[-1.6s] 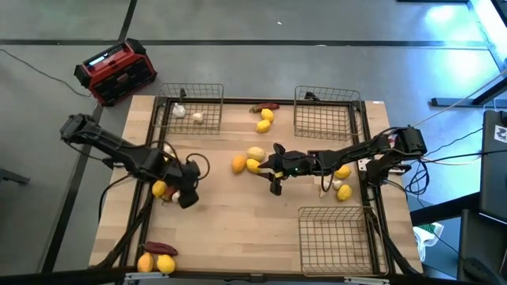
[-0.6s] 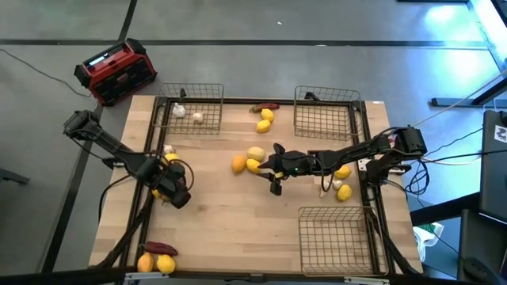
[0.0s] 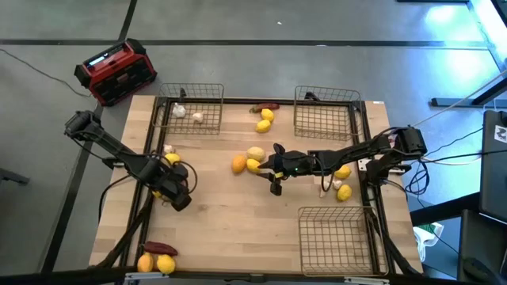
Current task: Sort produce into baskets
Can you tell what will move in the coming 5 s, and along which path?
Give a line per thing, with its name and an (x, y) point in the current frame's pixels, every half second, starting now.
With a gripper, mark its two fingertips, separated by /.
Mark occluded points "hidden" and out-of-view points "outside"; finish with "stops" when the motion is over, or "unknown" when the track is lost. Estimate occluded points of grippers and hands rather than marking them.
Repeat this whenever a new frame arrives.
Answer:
small white garlic bulb: hidden hidden hidden (200, 193) hidden hidden hidden (194, 198) (191, 198) (189, 197) (189, 191)
robot's left gripper: (176, 191)/(180, 195) (175, 194)/(179, 199) (177, 196)/(180, 201) (195, 193)/(194, 199) (201, 189)/(203, 195) (208, 184)/(209, 190) (204, 193)/(207, 198) (200, 193)/(202, 198) (198, 196)/(200, 202) (198, 198)/(198, 199) (208, 173)/(208, 174)

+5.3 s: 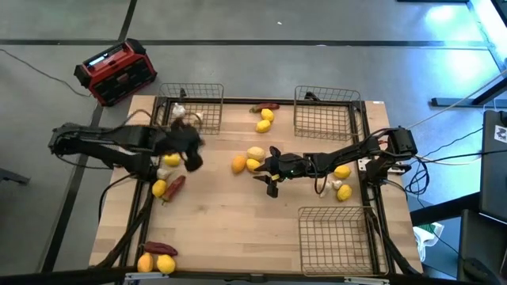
robot's left gripper: (204, 140)/(205, 141) (196, 99)/(198, 100) (192, 95)/(194, 96) (193, 98)/(195, 99) (192, 100)/(197, 104) (194, 101)/(199, 104) (198, 104)/(202, 108) (212, 123)/(215, 129) (227, 145)/(229, 151) (232, 162)/(233, 168) (235, 164)/(237, 169)
robot's right gripper: (253, 177)/(254, 170) (253, 176)/(255, 170) (254, 176)/(255, 170) (254, 176)/(255, 170) (254, 176)/(255, 170) (254, 176)/(255, 170) (254, 176)/(255, 170) (254, 176)/(255, 170) (253, 176)/(255, 170) (254, 170)/(256, 164) (255, 153)/(257, 147)

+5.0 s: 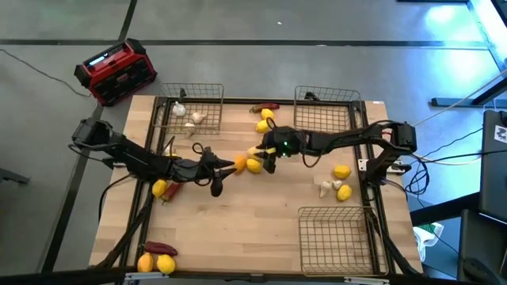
pale yellow lemon: (256, 154) (256, 154) (255, 154) (253, 154) (252, 154) (250, 154) (262, 135) (290, 113) (309, 104) (313, 107) (317, 110)
robot's right gripper: (255, 153)/(257, 147) (259, 150)/(264, 139) (256, 156)/(261, 146) (255, 160)/(260, 149) (252, 161)/(255, 150) (251, 159)/(253, 151) (257, 146)/(260, 137) (291, 119)/(297, 110) (317, 105)/(325, 98) (317, 112)/(324, 107) (316, 120)/(323, 115)

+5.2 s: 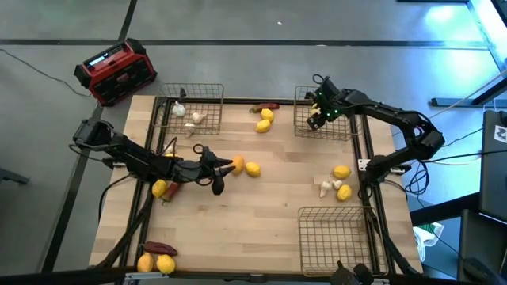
pale yellow lemon: (318, 111) hidden hidden (319, 122) (319, 124) (319, 125) hidden (319, 125) stops
robot's right gripper: (316, 121)/(323, 117) (315, 123)/(323, 119) (318, 122)/(326, 119) (316, 123)/(327, 119) (315, 118)/(327, 113) (281, 116)/(289, 106) (263, 138)/(269, 125) (253, 166)/(256, 153) (251, 175)/(254, 162) stops

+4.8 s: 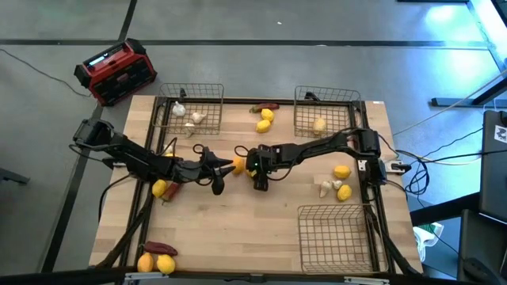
bright yellow lemon: (252, 169) (258, 154) (273, 139) (298, 120) (315, 105) (322, 105) (317, 108) (315, 110) stops
robot's right gripper: (253, 177)/(254, 168) (257, 166)/(258, 155) (274, 146)/(277, 134) (298, 129)/(303, 118) (315, 113)/(322, 104) (318, 114)/(325, 109) (314, 120)/(322, 116) (313, 124)/(321, 119) (313, 124)/(321, 119) (311, 124)/(322, 116) (302, 117)/(312, 109)

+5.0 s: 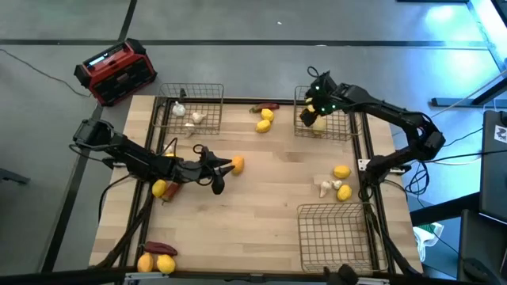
robot's right gripper: (302, 117)/(312, 109) (275, 132)/(282, 120) (259, 147)/(263, 133) (255, 157)/(258, 143) (249, 160)/(252, 147) (248, 161)/(251, 148) (247, 161)/(250, 148) (249, 171)/(250, 158) (245, 173)/(246, 161) stops

